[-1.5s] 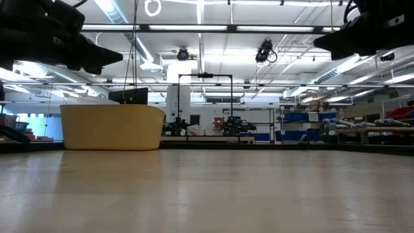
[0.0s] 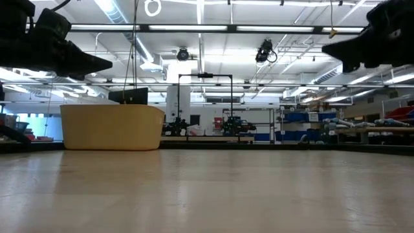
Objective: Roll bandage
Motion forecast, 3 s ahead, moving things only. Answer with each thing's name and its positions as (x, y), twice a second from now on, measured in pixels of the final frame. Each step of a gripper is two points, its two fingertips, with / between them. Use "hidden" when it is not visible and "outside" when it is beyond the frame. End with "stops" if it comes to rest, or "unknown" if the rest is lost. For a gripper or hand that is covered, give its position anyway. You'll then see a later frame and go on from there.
robot's left gripper: (111, 66)/(111, 65) (111, 68)/(111, 68) (112, 59)/(112, 59) stops
robot's right gripper: (321, 51)/(321, 51) (315, 77)/(315, 77) (314, 80)/(314, 81) (314, 72)/(314, 73) stops

